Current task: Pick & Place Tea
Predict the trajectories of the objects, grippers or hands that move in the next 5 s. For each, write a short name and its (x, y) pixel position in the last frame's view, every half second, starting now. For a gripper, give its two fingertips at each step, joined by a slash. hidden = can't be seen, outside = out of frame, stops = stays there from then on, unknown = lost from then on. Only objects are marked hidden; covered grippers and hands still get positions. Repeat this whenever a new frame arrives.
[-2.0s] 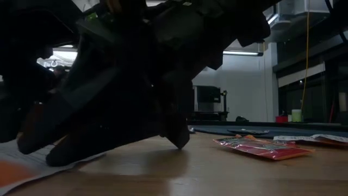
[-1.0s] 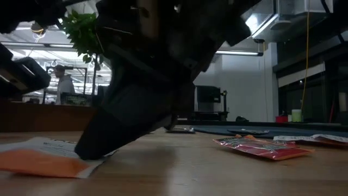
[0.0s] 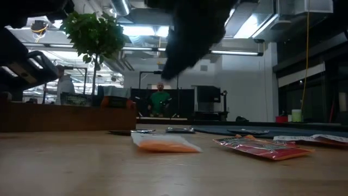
white and orange tea packet: (165, 143) (165, 143) (165, 143) (165, 143) (165, 143) (164, 143) (158, 142) (142, 137) (125, 131) (100, 101) (76, 70)
robot's left gripper: outside (93, 91)/(88, 84) (136, 102)/(134, 95) (142, 102)/(147, 87) (146, 101)/(152, 90) (137, 130)/(143, 121) (139, 133)/(145, 124) (127, 142)/(133, 132) (126, 139)/(127, 138) (137, 83)/(137, 83) (81, 73)/(81, 73)
robot's right gripper: (164, 76)/(164, 77) (197, 53)/(198, 55) (200, 76)/(201, 77) (206, 123)/(205, 123) (202, 136)/(202, 136) (188, 140)/(188, 140) (177, 155)/(177, 155) (162, 147)/(162, 147) (161, 146)/(161, 146) (163, 147)/(164, 146) (179, 144)/(179, 143)

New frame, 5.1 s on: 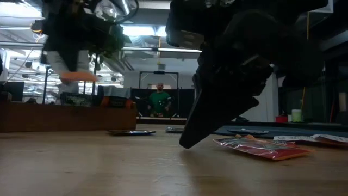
white and orange tea packet: (71, 64) (44, 70) (41, 78) (41, 85) (35, 92) (36, 97) (36, 101) (36, 104) stops
red and orange tea packet: (263, 148) (263, 148) (263, 148) (263, 148) (263, 148) (263, 148) (263, 148) (263, 148) (266, 148) (274, 149) (274, 149)
robot's left gripper: (72, 71)/(72, 71) (47, 71)/(47, 71) (40, 84)/(40, 84) (38, 85)/(38, 85) (34, 95)/(34, 95) (35, 100)/(35, 100) (36, 101)/(36, 101) (40, 99)/(40, 99) (74, 58)/(74, 56) (112, 29)/(113, 24) (133, 43)/(133, 38)
robot's right gripper: (182, 145)/(182, 144) (181, 144)/(181, 144) (179, 144)/(179, 143) (182, 145)/(182, 144) (181, 144)/(181, 144) (180, 144)/(180, 143) (180, 144)/(180, 143) (179, 144)/(180, 143) (180, 144)/(180, 143) (201, 116)/(201, 116) (240, 55)/(241, 57)

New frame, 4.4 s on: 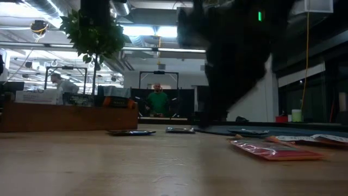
red and orange tea packet: (273, 149) (274, 149) (274, 149) (275, 149) (275, 149) (275, 149) (275, 149) (272, 146) (258, 140) (252, 139) (213, 122)
robot's left gripper: (108, 29)/(109, 25) (125, 42)/(125, 37) (182, 42)/(183, 36) (185, 67)/(186, 62) (196, 76)/(198, 69) (224, 93)/(227, 84) (216, 107)/(218, 100) (221, 115)/(222, 108) (221, 137)/(224, 130) (226, 132)/(226, 131) (192, 115)/(192, 115)
robot's right gripper: (200, 129)/(200, 129) (233, 74)/(234, 76) (323, 73)/(325, 73) (323, 76)/(326, 78) (288, 78)/(289, 79) (278, 93)/(279, 94) (291, 110)/(291, 110) (298, 159)/(298, 159) (272, 155)/(273, 155) (270, 154)/(271, 154) (275, 154)/(276, 155)

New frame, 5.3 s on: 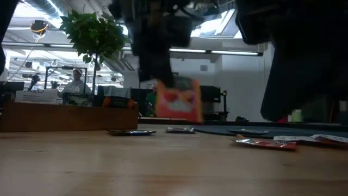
red and orange tea packet: (179, 100) (165, 62) (153, 65) (138, 56) (131, 52) (126, 49) (125, 50) (124, 51) (122, 63) (118, 84) (116, 97)
robot's left gripper: (170, 84)/(170, 84) (157, 50)/(157, 50) (137, 62)/(137, 62) (128, 45)/(128, 45) (122, 41)/(122, 41) (122, 41)/(122, 41) (122, 41)/(122, 41) (122, 41)/(122, 41) (115, 56)/(115, 56) (114, 79)/(114, 79) (113, 88)/(113, 88)
robot's right gripper: (264, 118)/(265, 120) (263, 115)/(265, 117) (259, 113)/(260, 114) (261, 111)/(262, 112) (241, 99)/(241, 100) (196, 75)/(196, 76) (182, 62)/(183, 64) (205, 77)/(206, 78) (215, 83)/(216, 84) (216, 84)/(217, 85) (218, 86)/(219, 87)

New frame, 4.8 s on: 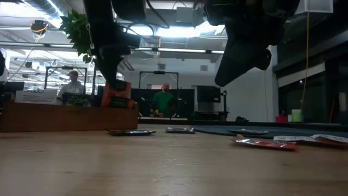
red and orange tea packet: (116, 96) (116, 99) (116, 102) stops
dark foil tea packet: (132, 132) (132, 132) (132, 132) (132, 132) (132, 132) (132, 132) (131, 132) (123, 133) (118, 135) (134, 137) (147, 138)
robot's left gripper: (113, 87)/(113, 87) (112, 89)/(112, 89) (112, 88)/(113, 89) (117, 68)/(120, 67) (118, 42)/(120, 37) (102, 65)/(107, 62) (81, 94)/(90, 87) (78, 102)/(88, 96) (68, 109)/(78, 103) (75, 117)/(84, 110) (101, 101)/(103, 99)
robot's right gripper: (217, 85)/(218, 86) (217, 86)/(217, 87) (217, 87)/(217, 88) (217, 87)/(218, 88) (201, 79)/(202, 80) (171, 77)/(172, 78) (155, 115)/(156, 116) (134, 130)/(135, 130) (129, 139)/(130, 139) (139, 132)/(140, 133) (189, 95)/(190, 96)

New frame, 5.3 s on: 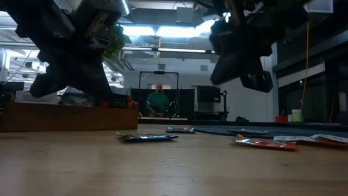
dark foil tea packet: (147, 138) (149, 135) (150, 132) (151, 130) (152, 128) (150, 121) (144, 108) (141, 88) (152, 32) (154, 8) (150, 6)
robot's left gripper: (112, 100)/(112, 100) (123, 137)/(123, 137) (123, 141)/(123, 141) (125, 140)/(125, 140) (128, 138)/(128, 138) (130, 137)/(130, 137) (128, 113)/(128, 113) (110, 37)/(111, 35) (118, 19)/(122, 6) (131, 18)/(134, 5) (147, 15)/(149, 7)
robot's right gripper: (212, 81)/(214, 83) (199, 82)/(200, 85) (198, 100)/(201, 104) (186, 105)/(199, 124) (169, 114)/(180, 132) (170, 120)/(171, 122) (171, 120)/(171, 120) (160, 81)/(160, 81) (171, 26)/(171, 26) (166, 9)/(166, 9) (165, 4)/(165, 4)

